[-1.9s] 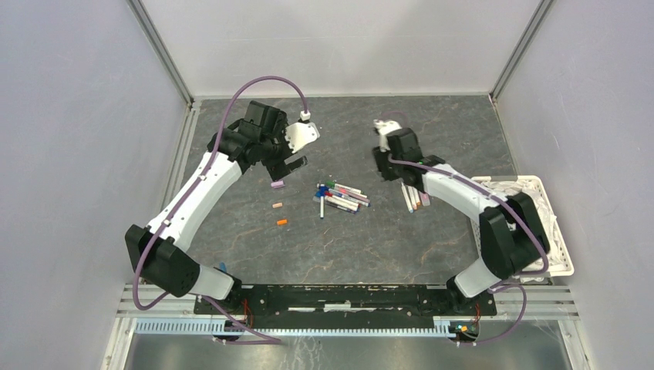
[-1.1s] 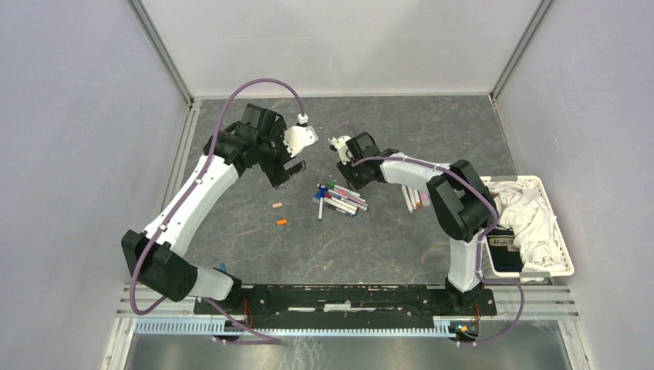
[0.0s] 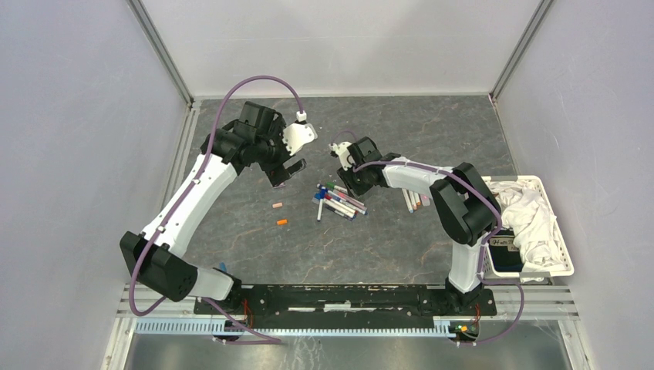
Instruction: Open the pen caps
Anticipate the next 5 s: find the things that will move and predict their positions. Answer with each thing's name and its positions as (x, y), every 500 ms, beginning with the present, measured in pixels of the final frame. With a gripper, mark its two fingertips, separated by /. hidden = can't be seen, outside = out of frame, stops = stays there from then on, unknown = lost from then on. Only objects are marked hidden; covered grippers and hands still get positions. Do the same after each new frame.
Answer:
white marker with light green tip: (345, 191) (344, 187) (339, 191) (332, 198) (325, 215) (324, 218) (325, 218) (326, 214) (356, 203) (390, 193) (397, 198)
light green cap: (330, 186) (327, 182) (323, 184) (316, 189) (308, 207) hidden hidden hidden hidden hidden hidden
robot's left gripper: (277, 149)/(290, 176) (276, 149)/(290, 176) (279, 153)/(292, 180) (295, 171)/(298, 201) (307, 191)/(301, 217) (307, 205)/(304, 216) (306, 212)/(305, 214) (302, 201)/(302, 202) (280, 191)/(280, 192) (283, 204)/(283, 206) (281, 201)/(284, 216)
robot's right gripper: (350, 194)/(355, 189) (347, 189)/(351, 185) (351, 186)/(351, 186) (337, 192)/(337, 192) (328, 216)/(328, 216) (327, 218)/(327, 218) (314, 221)/(315, 218) (316, 212)/(316, 212) (350, 207)/(350, 206) (390, 189)/(390, 189) (395, 195)/(399, 194)

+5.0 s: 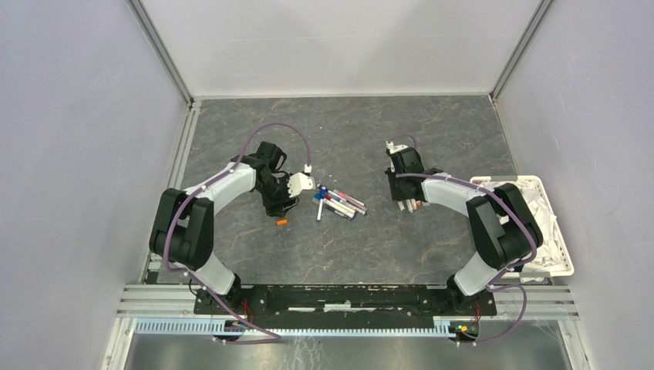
white marker with dark green tip: (350, 199) (350, 199) (350, 199) (351, 198) (351, 192) (336, 191) hidden hidden hidden hidden (371, 195)
dark green cap: (334, 190) (334, 190) (334, 190) (337, 189) (338, 181) (321, 178) hidden hidden hidden hidden hidden
robot's left gripper: (281, 202)/(284, 216) (283, 152)/(292, 179) (260, 136)/(276, 163) (263, 142)/(278, 168) (272, 153)/(285, 178) (290, 173)/(291, 201) (306, 186)/(301, 211) (302, 200)/(301, 203) (302, 203)/(301, 204) (280, 186)/(280, 188) (280, 193)/(280, 195)
robot's right gripper: (395, 195)/(398, 194) (381, 192)/(391, 188) (351, 196)/(357, 192) (353, 198)/(356, 195) (354, 191)/(354, 191) (334, 192)/(334, 192) (322, 205)/(322, 205) (321, 208)/(321, 208) (308, 212)/(309, 211) (325, 221)/(325, 221) (365, 191)/(366, 191)

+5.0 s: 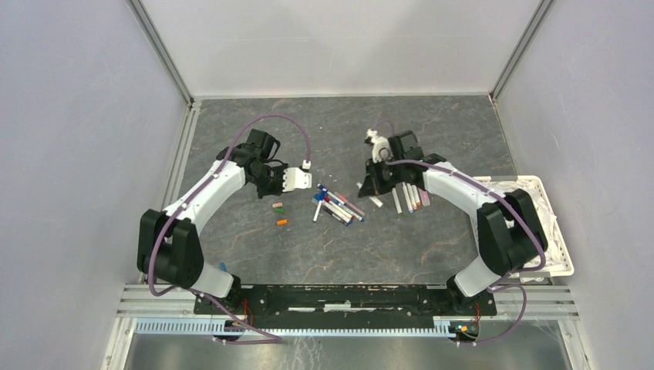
white marker with dark green tip: (371, 195) (399, 188) (405, 197) stops
robot's left gripper: (280, 192)/(280, 193) (279, 196)/(280, 198) (282, 183)/(285, 201) (282, 153)/(290, 179) (274, 138)/(288, 163) (264, 130)/(281, 156) (266, 136)/(283, 161) (266, 138)/(283, 163) (266, 139)/(283, 163) (267, 141)/(283, 166) (277, 156)/(288, 182)
robot's right gripper: (360, 195)/(361, 195) (396, 185)/(397, 185) (399, 187)/(402, 187) (399, 188)/(404, 187) (388, 180)/(398, 178) (348, 196)/(354, 192) (349, 199)/(354, 195) (352, 201)/(359, 196) (349, 207)/(356, 201) (352, 208)/(357, 203) (357, 201)/(357, 201)

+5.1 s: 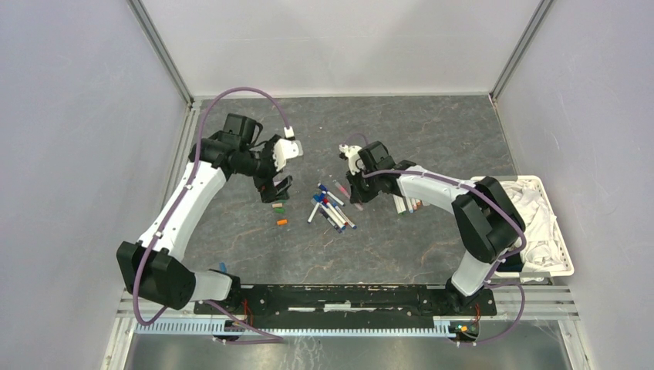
red and grey pen: (349, 197) (323, 210) hidden hidden hidden (347, 202) (391, 175) (414, 190) stops
translucent pink cap: (336, 184) (310, 200) hidden hidden hidden hidden hidden hidden hidden (279, 191) (279, 191)
robot's left gripper: (282, 169)/(289, 196) (308, 185)/(301, 215) (307, 200)/(303, 210) (305, 207)/(305, 208) (306, 196)/(306, 197) (269, 175)/(269, 176) (276, 187)/(276, 188) (280, 192)/(281, 199) (283, 172)/(287, 192) (278, 142)/(288, 170) (270, 135)/(285, 162)
robot's right gripper: (352, 200)/(352, 200) (322, 209)/(322, 209) (319, 213)/(319, 213) (312, 219)/(314, 217) (316, 211)/(316, 210) (341, 220)/(341, 219) (380, 181)/(381, 181) (422, 187)/(424, 187) (417, 192)/(423, 191) (409, 187)/(418, 186) (343, 188)/(351, 182)

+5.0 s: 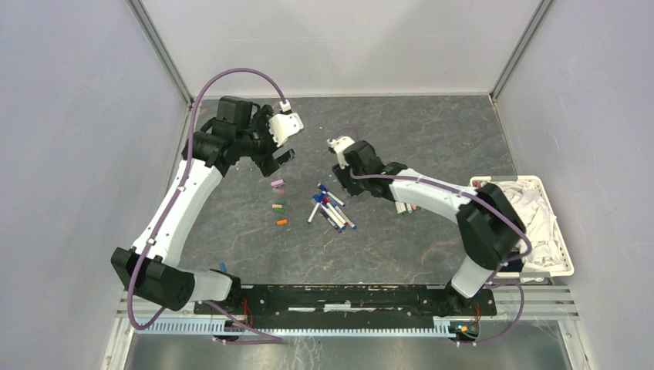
white marker with blue tip: (333, 196) (333, 196) (335, 193) (334, 184) (328, 190) hidden hidden hidden (350, 212) (400, 179) (411, 196)
blue cap: (322, 187) (322, 187) (325, 183) (323, 173) (316, 180) hidden hidden hidden hidden hidden (293, 207)
robot's left gripper: (270, 134)/(285, 162) (270, 140)/(285, 168) (271, 143)/(284, 170) (280, 159)/(288, 188) (300, 180)/(296, 208) (304, 202)/(300, 214) (304, 210)/(303, 211) (304, 202)/(303, 204) (280, 185)/(280, 186) (283, 200)/(283, 204) (285, 189)/(287, 207)
robot's right gripper: (345, 187)/(353, 181) (335, 197)/(341, 192) (338, 193)/(339, 192) (345, 181)/(345, 181) (324, 205)/(324, 205) (319, 212)/(319, 212) (311, 219)/(313, 217) (313, 214)/(313, 214) (339, 219)/(339, 219) (401, 180)/(401, 180) (413, 186)/(413, 186)

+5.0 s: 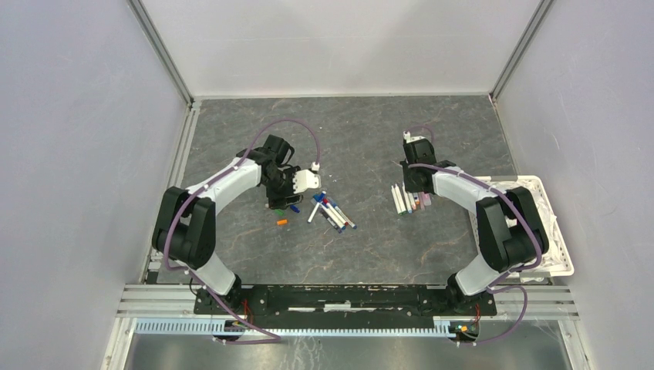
white marker with blue cap: (316, 208) (316, 208) (316, 208) (316, 208) (316, 208) (316, 208) hidden hidden hidden (291, 193) (287, 212)
robot's left gripper: (285, 191)/(286, 208) (289, 163)/(294, 184) (287, 162)/(293, 184) (283, 151)/(292, 179) (259, 131)/(275, 157) (248, 132)/(267, 156) (247, 133)/(265, 156) (248, 135)/(266, 159) (254, 142)/(269, 166) (273, 169)/(273, 200) (284, 188)/(275, 213)
robot's right gripper: (413, 187)/(413, 187) (411, 186)/(416, 185) (414, 188)/(415, 188) (401, 188)/(407, 187) (327, 199)/(340, 193) (304, 217)/(317, 212) (307, 217)/(319, 214) (311, 212)/(318, 210) (312, 204)/(312, 204) (297, 195)/(297, 195) (293, 218)/(293, 218)

